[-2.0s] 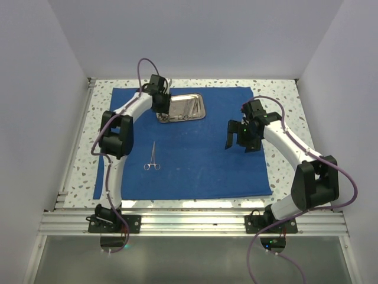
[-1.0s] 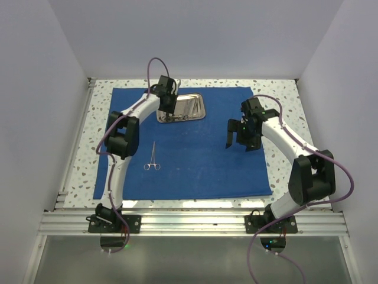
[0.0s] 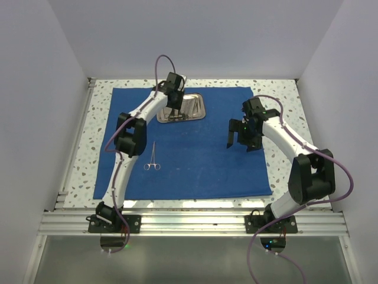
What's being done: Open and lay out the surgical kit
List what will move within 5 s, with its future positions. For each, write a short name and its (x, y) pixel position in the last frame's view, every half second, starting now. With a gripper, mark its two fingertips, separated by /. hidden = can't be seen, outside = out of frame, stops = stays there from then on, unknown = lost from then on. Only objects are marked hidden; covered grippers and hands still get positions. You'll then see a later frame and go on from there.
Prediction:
steel surgical scissors: (177, 115) (177, 115) (178, 115) (179, 114) (182, 113) (183, 112) (185, 112) stops
robot's left gripper: (174, 110)/(179, 111) (176, 110)/(176, 110) (178, 109)/(178, 109) (175, 107)/(177, 107) (174, 116)/(178, 117) (174, 118)/(178, 119) (179, 116)/(179, 116) (184, 118)/(184, 118) (183, 119)/(183, 119) (181, 120)/(185, 118) (180, 117)/(185, 115)

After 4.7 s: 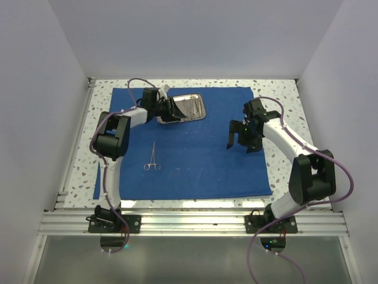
long ring-handled forceps: (191, 109) (191, 109) (191, 109) (191, 109) (191, 108) (189, 106) (175, 126) (161, 146) (152, 157) stops
robot's left gripper: (181, 119)/(185, 117) (181, 116)/(185, 115) (186, 117)/(188, 116) (187, 117)/(187, 117) (186, 110)/(186, 110) (184, 109)/(184, 109) (171, 127)/(171, 127) (153, 157)/(153, 157) (145, 152)/(154, 150) (163, 113)/(171, 112) (185, 101)/(194, 99)

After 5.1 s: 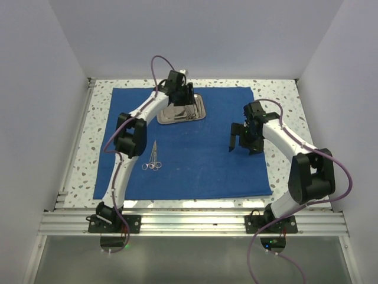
steel surgical scissors: (189, 111) (189, 111) (181, 112) (173, 114) (170, 110) (160, 131) (154, 150) (151, 161) (150, 164) stops
slim steel scalpel handle: (176, 118) (176, 118) (176, 118) (176, 115) (177, 114) (177, 114) (177, 114) (177, 114) (180, 115) (185, 117) (185, 117)
robot's left gripper: (186, 104)/(195, 103) (185, 112)/(195, 113) (184, 119)/(187, 119) (171, 119)/(174, 119) (171, 108)/(174, 109) (159, 134)/(162, 134) (154, 159)/(156, 160) (154, 137)/(163, 139) (174, 114)/(181, 116) (174, 116)/(181, 118) (172, 118)/(176, 119)
robot's right gripper: (230, 150)/(249, 154) (233, 158)/(252, 161) (232, 156)/(251, 160) (230, 155)/(249, 159) (230, 154)/(248, 159) (229, 152)/(248, 157) (228, 153)/(247, 157) (228, 153)/(246, 157) (231, 148)/(249, 152) (231, 145)/(250, 149) (230, 144)/(249, 148)

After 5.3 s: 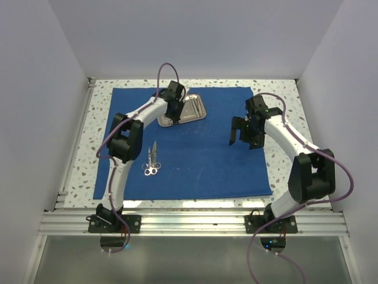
steel scalpel handle: (194, 108) (194, 108) (194, 108) (194, 108) (194, 108) (194, 108) (194, 108) (194, 108) hidden hidden (184, 114)
robot's left gripper: (175, 120)/(178, 121) (176, 121)/(184, 123) (181, 121)/(184, 121) (182, 120)/(182, 120) (177, 120)/(180, 121) (180, 111)/(188, 114) (185, 113)/(193, 116) (186, 117)/(188, 117) (190, 119)/(192, 120) (190, 119)/(190, 119) (177, 122)/(177, 122)

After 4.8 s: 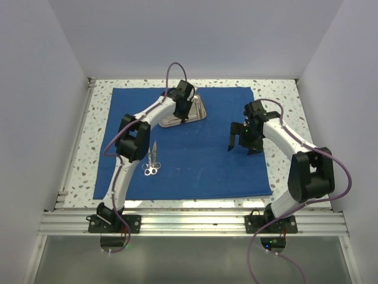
steel scalpel handle: (187, 109) (180, 119) (182, 154) (187, 162) stops
robot's left gripper: (184, 119)/(184, 119) (177, 130)/(177, 130) (183, 158)/(183, 158) (183, 166)/(192, 162) (185, 109)/(194, 107) (179, 100)/(187, 101) (181, 100)/(190, 101) (182, 99)/(188, 99) (177, 100)/(182, 101) (177, 102)/(177, 102) (177, 102)/(177, 102)
robot's right gripper: (229, 150)/(247, 154) (226, 147)/(244, 152) (227, 154)/(244, 160) (227, 159)/(244, 165) (228, 159)/(245, 165) (236, 157)/(255, 163) (239, 160)/(260, 165) (239, 158)/(260, 162) (239, 157)/(260, 161) (238, 156)/(258, 160) (236, 155)/(256, 160)

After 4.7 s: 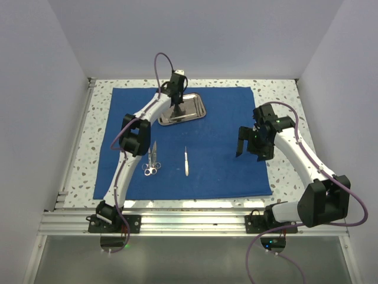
slim steel scalpel handle: (183, 116) (182, 121) (181, 126) (183, 139) (183, 150) (183, 161) (183, 169) stops
robot's left gripper: (177, 102)/(177, 102) (177, 102)/(177, 102) (173, 92)/(173, 92) (185, 132)/(185, 132) (186, 153)/(187, 152) (175, 121)/(183, 118) (157, 107)/(164, 104) (156, 108)/(162, 105) (158, 106)/(164, 104) (159, 107)/(164, 105) (161, 105)/(164, 104)
robot's right gripper: (237, 155)/(257, 160) (235, 154)/(254, 159) (233, 154)/(252, 158) (232, 157)/(251, 161) (230, 167)/(250, 168) (233, 166)/(253, 168) (233, 161)/(254, 164) (232, 155)/(252, 158) stops

